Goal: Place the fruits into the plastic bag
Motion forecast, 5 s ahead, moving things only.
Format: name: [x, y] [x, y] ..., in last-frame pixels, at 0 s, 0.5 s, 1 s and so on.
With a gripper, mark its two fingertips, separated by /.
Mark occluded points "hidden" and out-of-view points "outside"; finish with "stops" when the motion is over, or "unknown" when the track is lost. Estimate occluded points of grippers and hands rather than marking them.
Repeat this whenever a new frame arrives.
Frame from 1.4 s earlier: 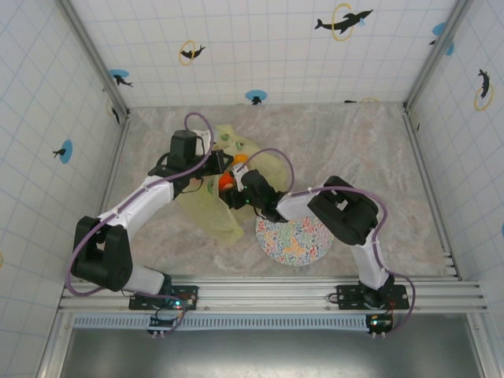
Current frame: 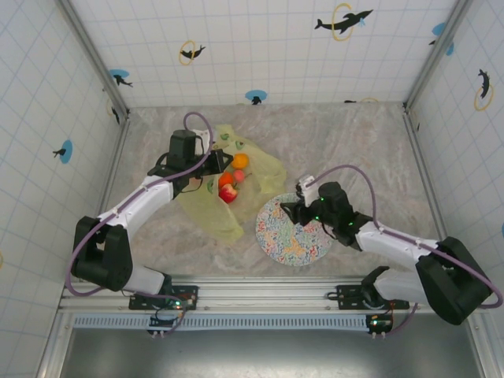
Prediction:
yellow plastic bag: [229, 183] [229, 183] [229, 183] [227, 181] [228, 173] [233, 159] [238, 149] [241, 152] [239, 153] stops
orange: [240, 161] [240, 161] [240, 161] [239, 161] [240, 159] [246, 156] [251, 154] [250, 157] [248, 152] [247, 147] [246, 147]
red-orange tangerine: [226, 180] [226, 180] [226, 180] [225, 180] [225, 180] [229, 180] [237, 180] [250, 176] [248, 175] stops
red apple: [228, 193] [228, 193] [228, 193] [228, 193] [230, 193] [236, 192] [243, 192] [252, 191] stops
green fruit: hidden hidden hidden hidden [224, 167] [236, 166] [247, 167] [249, 165] [247, 165] stops
pink-red peach: [198, 177] [198, 177] [198, 177] [197, 177] [204, 176] [221, 172] [236, 171] [237, 177] [235, 177] stops
robot's left gripper: [232, 158]/[232, 158] [232, 158]/[232, 158] [232, 158]/[232, 158] [230, 158]/[230, 158] [218, 149]/[218, 149] [213, 134]/[213, 134] [210, 131]/[210, 131] [209, 126]/[209, 126] [201, 132]/[201, 132] stops
robot's right gripper: [280, 205]/[295, 194] [277, 194]/[294, 186] [268, 188]/[280, 183] [269, 181]/[270, 181] [263, 163]/[263, 163] [258, 141]/[258, 141] [264, 122]/[265, 122] [263, 122]/[263, 122] [266, 135]/[277, 135] [276, 164]/[290, 165] [264, 166]/[270, 168]

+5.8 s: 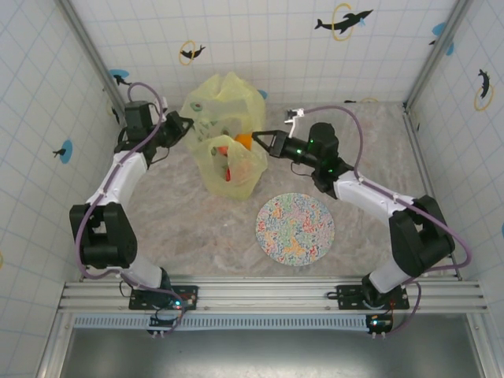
yellow plastic bag: [226, 135] [231, 150] [239, 154] stops
orange: [243, 143] [235, 156] [247, 158] stops
red-orange tangerine: [230, 163] [237, 172] [247, 171] stops
red apple: [234, 175] [245, 182] stops
green fruit: [233, 154] [235, 165] [243, 166] stops
pink-red peach: [224, 150] [217, 194] stops
yellow-green fruit: [229, 187] [234, 204] stops
robot's left gripper: [193, 122]/[193, 122] [195, 129]/[195, 129] [182, 134]/[192, 124] [162, 155]/[177, 144] [138, 197]/[158, 180] [137, 203]/[161, 191] [145, 207]/[171, 199] [147, 200]/[173, 194] stops
robot's right gripper: [254, 134]/[254, 134] [259, 142]/[259, 142] [275, 134]/[286, 136] [313, 138]/[336, 138] [342, 174]/[370, 177] [350, 192]/[378, 195] stops

